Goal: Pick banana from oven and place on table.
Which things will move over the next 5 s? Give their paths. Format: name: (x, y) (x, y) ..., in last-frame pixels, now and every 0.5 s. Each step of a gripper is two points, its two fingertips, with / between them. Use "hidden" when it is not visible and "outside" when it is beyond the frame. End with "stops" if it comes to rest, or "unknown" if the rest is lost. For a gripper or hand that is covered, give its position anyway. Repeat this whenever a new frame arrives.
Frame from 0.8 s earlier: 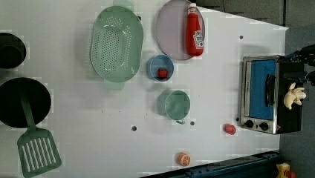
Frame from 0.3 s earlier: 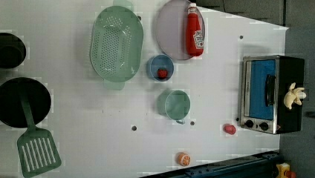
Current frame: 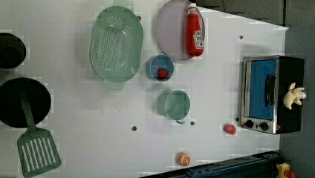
peeled toy banana: (293, 96) (293, 96) (293, 96) (293, 96) (292, 96) (297, 93) hidden hidden (283, 98) (242, 95) (228, 97)
black robot gripper: outside outside outside (291, 95)/(298, 112) (289, 94)/(295, 104) (294, 90)/(299, 98) outside outside (282, 95)/(290, 104) (239, 92)/(246, 99) (228, 94)/(234, 102)

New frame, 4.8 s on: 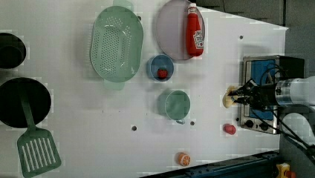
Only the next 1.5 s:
peeled toy banana: (231, 97) (223, 97) (215, 96) (209, 95)

